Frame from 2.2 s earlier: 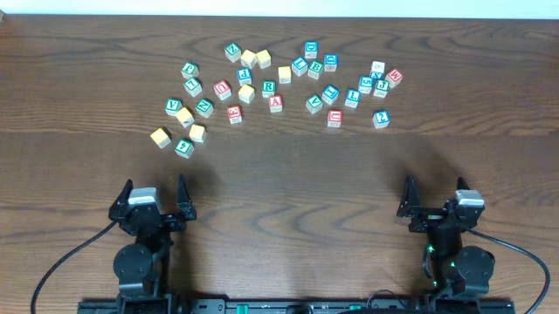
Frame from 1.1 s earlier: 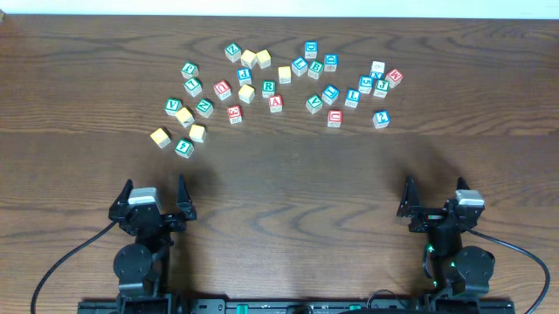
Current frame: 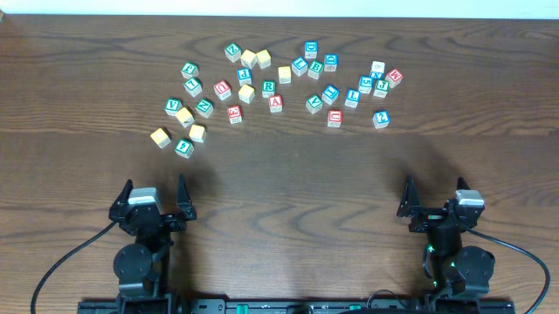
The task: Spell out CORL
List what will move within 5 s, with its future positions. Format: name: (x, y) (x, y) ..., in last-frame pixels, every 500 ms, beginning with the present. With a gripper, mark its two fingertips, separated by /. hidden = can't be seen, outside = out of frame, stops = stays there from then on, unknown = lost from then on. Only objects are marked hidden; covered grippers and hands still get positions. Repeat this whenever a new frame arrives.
robot's left gripper: (131, 181)/(179, 177) (131, 181)/(179, 177) (131, 181)/(179, 177) (131, 181)/(179, 177) (131, 182)/(179, 177) (123, 161)/(173, 157) (120, 124)/(172, 123) (125, 104)/(175, 104) (135, 105)/(182, 104) (140, 103)/(187, 103) (169, 95)/(215, 98)
robot's right gripper: (409, 177)/(456, 178) (410, 175)/(458, 177) (410, 175)/(458, 176) (411, 174)/(460, 174) (411, 174)/(461, 173) (412, 172)/(463, 169) (415, 148)/(467, 143) (402, 107)/(449, 104) (390, 101)/(431, 102) (386, 100)/(426, 100) (366, 102)/(403, 99)

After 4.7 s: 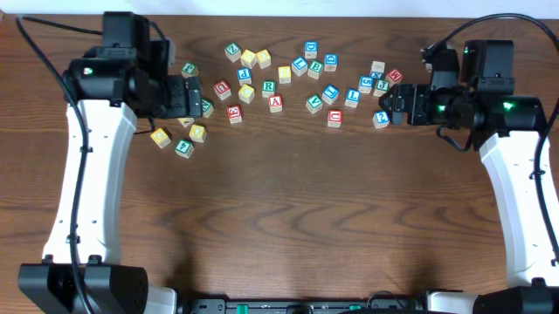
yellow C letter block: (246, 93) (246, 93) (246, 93) (246, 93) hidden hidden hidden hidden (240, 103) (232, 120) (239, 148)
robot's left gripper: (152, 100)/(199, 103) (181, 89)/(226, 90) (217, 80)/(255, 90) (232, 74)/(257, 87) (236, 82)/(256, 94) (240, 85)/(252, 92) (240, 89)/(251, 93) (239, 91)/(248, 94) (238, 94)/(247, 95) (222, 101)/(233, 101) (241, 142)/(251, 143)
robot's right gripper: (380, 100)/(419, 99) (366, 102)/(404, 101) (364, 106)/(402, 106) (363, 108)/(402, 108) (366, 108)/(406, 108) stops

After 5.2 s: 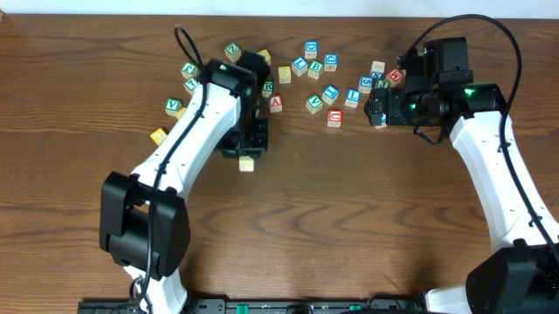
yellow C letter block: (246, 162) hidden hidden hidden hidden hidden hidden hidden hidden hidden (259, 147)
robot's left gripper: (241, 157)/(251, 158) (252, 160)/(261, 160) (254, 148)/(264, 148) (254, 148)/(263, 149) (255, 146)/(264, 146) (252, 142)/(262, 143) (256, 142)/(265, 143) (254, 142)/(268, 143) (244, 135)/(262, 137) (187, 104)/(208, 103) (179, 125)/(198, 126)

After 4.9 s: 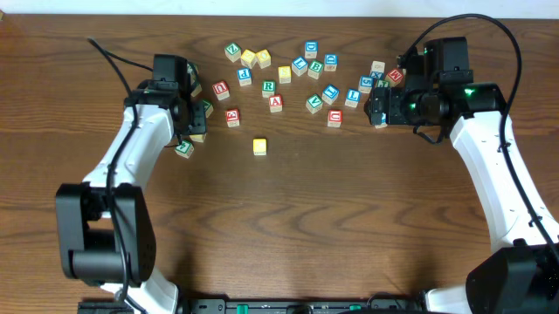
robot's left gripper: (177, 122)/(197, 123) (181, 126)/(200, 128) (182, 125)/(201, 127) (182, 125)/(201, 127) (182, 123)/(201, 125) (185, 125)/(202, 127) (193, 129)/(206, 132) (192, 128)/(202, 129) (203, 127)/(213, 128) (267, 128)/(277, 129) (276, 138)/(286, 139)

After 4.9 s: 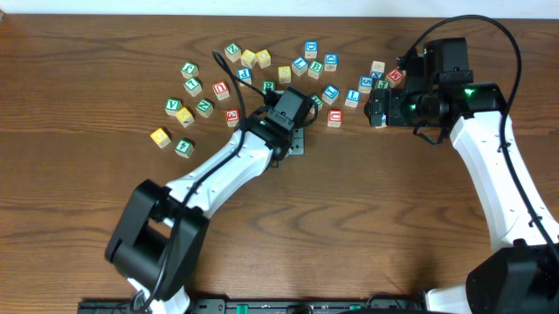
robot's left gripper: (277, 135)/(288, 136) (275, 139)/(285, 140) (274, 143)/(284, 143) (270, 141)/(282, 141) (270, 140)/(283, 141) (270, 132)/(282, 133) (261, 114)/(274, 115) (211, 110)/(225, 109) (177, 109)/(192, 106) (165, 108)/(180, 105) (165, 108)/(179, 106)

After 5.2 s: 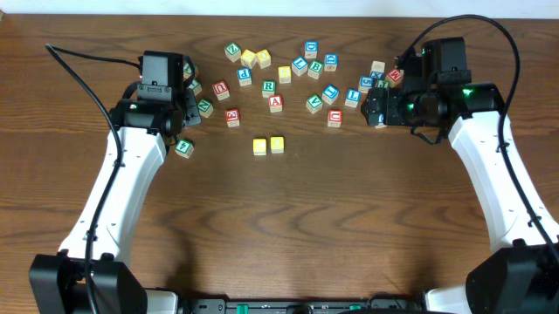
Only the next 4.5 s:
robot's left gripper: (165, 107)/(180, 105) (173, 105)/(187, 104) (183, 101)/(198, 101) (193, 92)/(206, 92) (220, 50)/(234, 50) (236, 54)/(249, 55) (238, 50)/(251, 51) (250, 63)/(270, 65) (259, 77)/(278, 79) (260, 76)/(275, 79)

